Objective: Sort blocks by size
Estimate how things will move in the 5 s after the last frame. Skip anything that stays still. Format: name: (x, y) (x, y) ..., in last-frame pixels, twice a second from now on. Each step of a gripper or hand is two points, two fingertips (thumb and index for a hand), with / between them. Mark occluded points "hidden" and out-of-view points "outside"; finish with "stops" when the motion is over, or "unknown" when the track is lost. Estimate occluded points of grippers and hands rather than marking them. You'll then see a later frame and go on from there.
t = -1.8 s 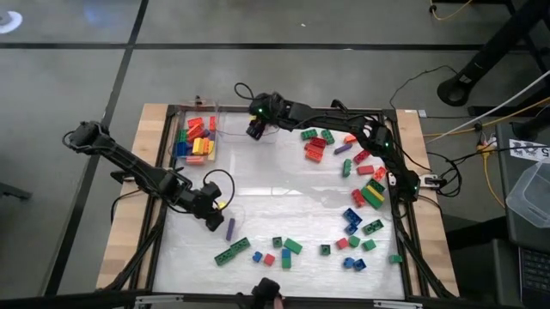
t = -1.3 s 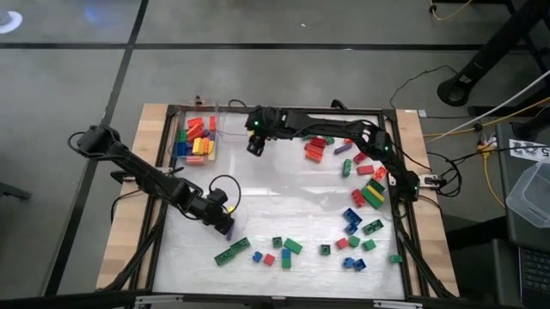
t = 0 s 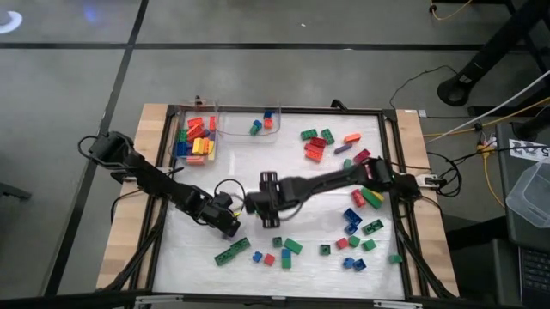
long purple block: (230, 229) hidden hidden hidden hidden hidden hidden hidden (211, 138) stops
robot's left gripper: (228, 223)/(233, 226) (228, 223)/(229, 224) (235, 206)/(237, 207) (222, 156)/(223, 157) (199, 124)/(203, 125) (197, 124)/(205, 126) (210, 138)/(215, 141) (212, 151)/(215, 154) (215, 171)/(217, 174) (219, 204)/(220, 210) (218, 238)/(218, 244)
robot's right gripper: (263, 207)/(262, 193) (277, 240)/(274, 225) (275, 253)/(272, 238) (275, 251)/(273, 237) (276, 251)/(274, 237) (276, 246)/(275, 236) (264, 213)/(263, 205) (253, 139)/(255, 130) (259, 115)/(262, 107) (256, 119)/(263, 107) (263, 148)/(267, 134)

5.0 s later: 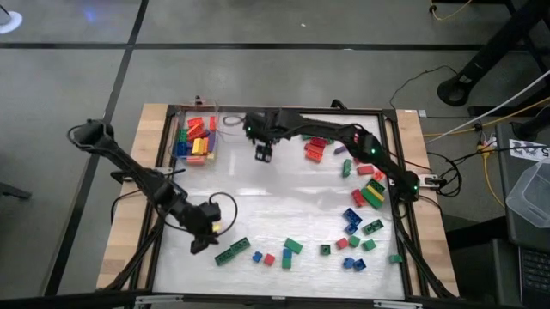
long green block: (224, 257) (224, 257) (224, 257) (224, 257) (224, 257) (224, 257) (224, 257) (224, 257) (224, 254) (219, 245) (206, 187)
robot's left gripper: (218, 238)/(218, 244) (212, 255)/(213, 262) (215, 256)/(215, 263) (217, 250)/(217, 256) (218, 248)/(219, 255) (220, 247)/(222, 258) (224, 251)/(226, 264) (224, 249)/(226, 262) (222, 249)/(224, 256) (218, 243)/(219, 250) (215, 202)/(217, 209)
robot's right gripper: (263, 148)/(267, 134) (265, 170)/(266, 155) (264, 152)/(266, 138) (261, 135)/(263, 121) (257, 135)/(259, 121) (258, 147)/(258, 132) (260, 169)/(258, 154) (261, 209)/(259, 193) (268, 252)/(269, 235) (266, 272)/(271, 254) (264, 269)/(269, 251)

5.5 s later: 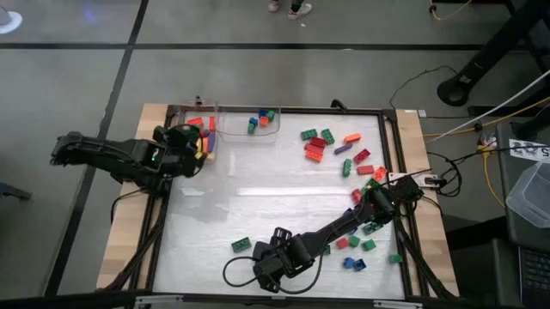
robot's left gripper: (190, 131)/(198, 135) (183, 121)/(192, 124) (182, 119)/(193, 124) (188, 124)/(198, 129) (190, 126)/(199, 131) (201, 140)/(209, 145) (205, 147)/(213, 153) (213, 167)/(218, 174) (226, 203)/(225, 214) (237, 235)/(236, 247) (242, 238)/(241, 249)
robot's right gripper: (264, 269)/(269, 251) (264, 269)/(269, 251) (262, 267)/(269, 250) (267, 264)/(273, 249) (269, 253)/(271, 246) (255, 204)/(256, 196) (257, 130)/(260, 123) (256, 118)/(261, 108) (257, 121)/(264, 109) (274, 164)/(276, 149) (281, 216)/(278, 198)

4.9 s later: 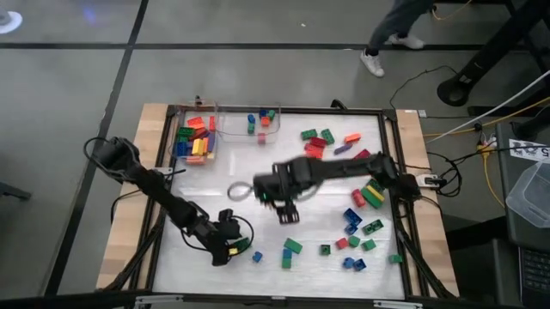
long green block: (241, 245) (242, 245) (242, 239) (233, 209) (221, 173) (209, 138) (207, 130) stops
robot's left gripper: (242, 238)/(241, 249) (242, 237)/(241, 248) (242, 238)/(242, 243) (231, 195)/(232, 199) (199, 137)/(203, 139) (187, 133)/(196, 136) (191, 134)/(201, 137) (191, 134)/(201, 138) (193, 137)/(203, 141) (198, 145)/(206, 149) (198, 145)/(206, 149)
robot's right gripper: (280, 208)/(278, 191) (279, 250)/(274, 231) (269, 275)/(262, 258) (265, 272)/(258, 256) (260, 270)/(252, 254) (260, 269)/(252, 254) (259, 260)/(253, 248) (259, 260)/(254, 249) (245, 233)/(242, 226) (243, 144)/(242, 137) (260, 106)/(263, 95)

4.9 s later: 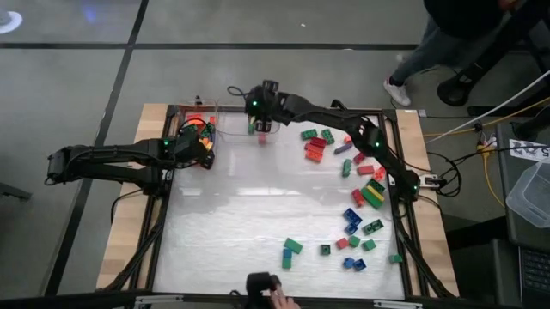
long orange block: (314, 155) (314, 155) (314, 155) (311, 158) (309, 161) (298, 165) (275, 170) (252, 175) (237, 178) stops
human hand: (272, 294)/(278, 286) (291, 307)/(296, 300) outside outside outside outside outside outside outside outside outside
robot's left gripper: (198, 145)/(206, 149) (198, 145)/(206, 149) (198, 145)/(206, 149) (198, 145)/(206, 149) (198, 145)/(206, 149) (202, 143)/(210, 148) (228, 160)/(232, 168) (230, 174)/(230, 184) (234, 174)/(234, 184) stops
robot's right gripper: (259, 108)/(261, 97) (275, 114)/(276, 103) (303, 146)/(306, 136) (315, 161)/(318, 151) (313, 162)/(316, 156) (287, 173)/(287, 168) (247, 178)/(247, 172) (238, 184)/(237, 178) (237, 184)/(237, 178) (234, 183)/(234, 177) (240, 185)/(239, 179)

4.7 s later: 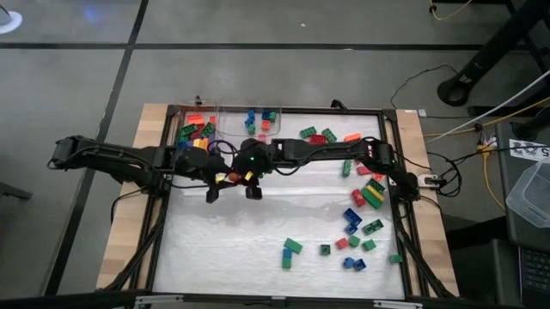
long orange block: (235, 177) (235, 177) (235, 177) (235, 176) (228, 160) (199, 130) (197, 130) (196, 130) hidden hidden hidden
robot's left gripper: (237, 174)/(237, 184) (237, 174)/(237, 184) (237, 176)/(237, 182) (237, 177)/(237, 181) (228, 156)/(229, 160) (196, 130)/(200, 133) (193, 129)/(201, 134) (193, 130)/(202, 134) stops
robot's right gripper: (235, 183)/(235, 177) (240, 185)/(239, 179) (238, 184)/(237, 178) (237, 185)/(237, 176) (262, 173)/(263, 160) (293, 202)/(296, 189) (311, 239)/(312, 224) (324, 255)/(324, 240) (329, 255)/(328, 241) (325, 251)/(324, 243) (296, 224)/(294, 216)

